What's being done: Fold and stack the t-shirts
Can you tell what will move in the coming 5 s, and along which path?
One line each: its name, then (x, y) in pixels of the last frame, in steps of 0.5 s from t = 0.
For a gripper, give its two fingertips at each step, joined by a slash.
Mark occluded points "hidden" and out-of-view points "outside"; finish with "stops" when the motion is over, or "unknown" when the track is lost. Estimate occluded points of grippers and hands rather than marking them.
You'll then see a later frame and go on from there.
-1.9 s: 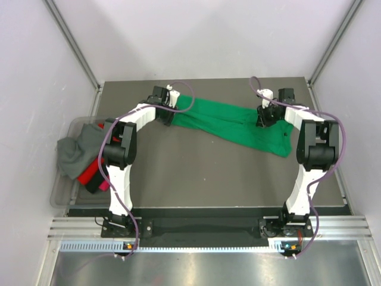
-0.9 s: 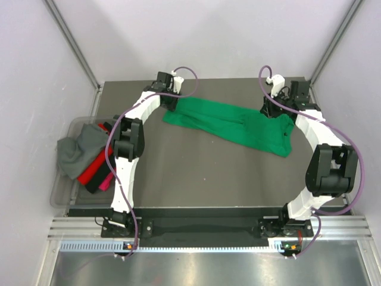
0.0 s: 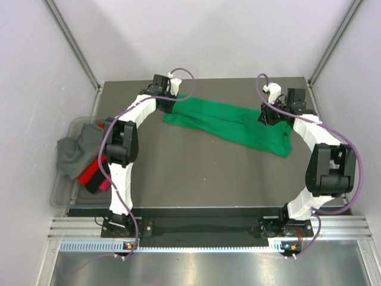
green t-shirt: (232, 124) (232, 124) (232, 124) (232, 124) (232, 124) (232, 124) (232, 124) (231, 125) (228, 129) (225, 131) (224, 132)
robot's left gripper: (172, 112)/(172, 112) (173, 113)/(173, 113) (175, 109)/(175, 109) (180, 107)/(186, 111) (165, 111)/(174, 119) (167, 113)/(173, 119) (166, 118)/(170, 121) (167, 125)/(167, 125) (162, 139)/(162, 139) (161, 148)/(161, 148) (161, 151)/(161, 151)
robot's right gripper: (258, 120)/(262, 118) (257, 127)/(260, 124) (257, 127)/(260, 125) (259, 128)/(263, 125) (281, 131)/(290, 131) (278, 135)/(287, 136) (279, 136)/(287, 136) (287, 142)/(296, 142) (287, 135)/(296, 136) (283, 130)/(290, 131) (276, 128)/(282, 127)

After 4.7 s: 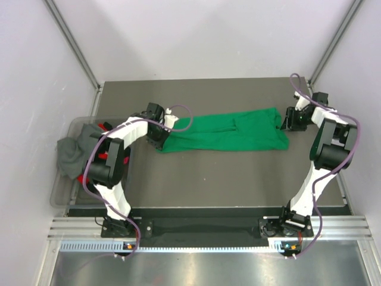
green t-shirt: (224, 132) (224, 133) (224, 133) (214, 131) (208, 131) (208, 131) (208, 131) (209, 132) (211, 136) (213, 141) (214, 142)
robot's left gripper: (161, 150)/(161, 150) (161, 154)/(161, 154) (166, 158)/(166, 158) (172, 173)/(176, 178) (177, 178)/(181, 186) (182, 169)/(185, 176) (176, 173)/(179, 181) (179, 181)/(179, 181) (194, 192)/(194, 192) (222, 195)/(222, 195) (232, 182)/(235, 200)
robot's right gripper: (281, 130)/(288, 130) (276, 126)/(279, 126) (272, 119)/(272, 119) (253, 101)/(253, 101) (241, 93)/(241, 92) (241, 93)/(241, 93) (241, 93)/(241, 93) (241, 90)/(241, 90) (237, 87)/(237, 87) (222, 86)/(222, 86) (224, 75)/(236, 67)

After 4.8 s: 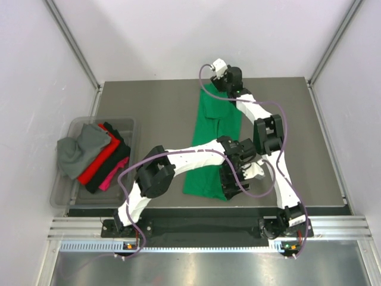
green t-shirt: (214, 142) (214, 142) (214, 142) (214, 142) (214, 142) (214, 142) (215, 141) (217, 133) (218, 125) (218, 122) (218, 120)
robot's left gripper: (226, 186)/(229, 200) (219, 148)/(228, 165) (177, 171)/(188, 171) (179, 185)/(188, 182) (182, 188)/(189, 185) (184, 192)/(189, 190) (187, 190)/(187, 190) (190, 176)/(190, 176) (199, 142)/(199, 142) (199, 129)/(199, 129) (201, 126)/(201, 126)
robot's right gripper: (217, 83)/(226, 77) (236, 71)/(252, 67) (233, 182)/(243, 186) (234, 185)/(242, 190) (230, 190)/(238, 194) (227, 193)/(232, 195) (227, 195)/(227, 195) (230, 182)/(230, 182) (238, 158)/(238, 158) (234, 131)/(234, 131) (236, 127)/(237, 127)

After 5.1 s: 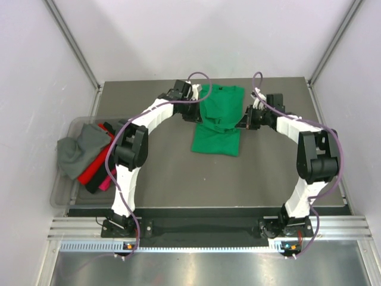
green t-shirt: (218, 120) (218, 119) (218, 119) (218, 119) (218, 119) (219, 119) (221, 120) (224, 123) (224, 120) (225, 116) (225, 112)
robot's left gripper: (202, 122)/(202, 122) (201, 121)/(201, 121) (187, 123)/(196, 124) (189, 152)/(198, 151) (193, 152)/(200, 150) (196, 151)/(197, 151) (196, 148)/(196, 148) (197, 142)/(197, 142) (204, 114)/(204, 114) (207, 103)/(207, 103) (207, 98)/(207, 98)
robot's right gripper: (236, 126)/(236, 126) (234, 124)/(238, 124) (239, 128)/(248, 129) (236, 149)/(242, 152) (234, 153)/(239, 156) (232, 152)/(235, 154) (238, 149)/(238, 149) (243, 150)/(244, 150) (243, 128)/(243, 128) (247, 112)/(247, 112) (247, 100)/(247, 100)

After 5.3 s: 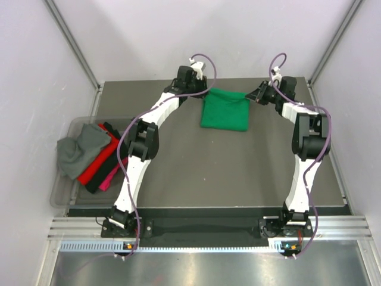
green t-shirt: (225, 110) (225, 111) (225, 111) (225, 111) (225, 112) (230, 111) (247, 109) (263, 105) (274, 100) (281, 97) (286, 95)
robot's left gripper: (203, 92)/(207, 93) (189, 93)/(201, 95) (190, 106)/(200, 105) (192, 115)/(201, 113) (191, 112)/(200, 110) (190, 113)/(199, 111) (189, 114)/(198, 113) (188, 115)/(197, 114) (188, 115)/(197, 114) (191, 117)/(201, 117) (194, 119)/(204, 121)
robot's right gripper: (246, 96)/(247, 97) (252, 96)/(259, 98) (249, 108)/(257, 110) (242, 112)/(249, 114) (239, 114)/(242, 115) (244, 116)/(244, 116) (264, 111)/(264, 111) (280, 104)/(281, 104) (291, 101)/(292, 101) (298, 99)/(298, 100) (302, 99)/(303, 99)

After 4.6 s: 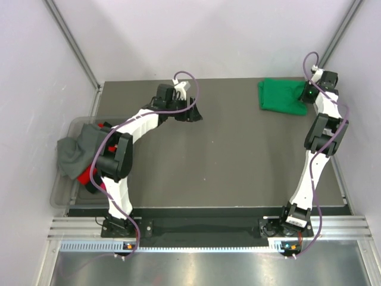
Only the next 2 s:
robot's left gripper: (192, 118)/(202, 118) (194, 119)/(204, 121) (196, 121)/(207, 124) (177, 104)/(193, 110) (141, 117)/(159, 124)
robot's right gripper: (299, 100)/(300, 100) (302, 98)/(303, 98) (295, 100)/(312, 102) (296, 77)/(320, 74) (261, 134)/(281, 130)

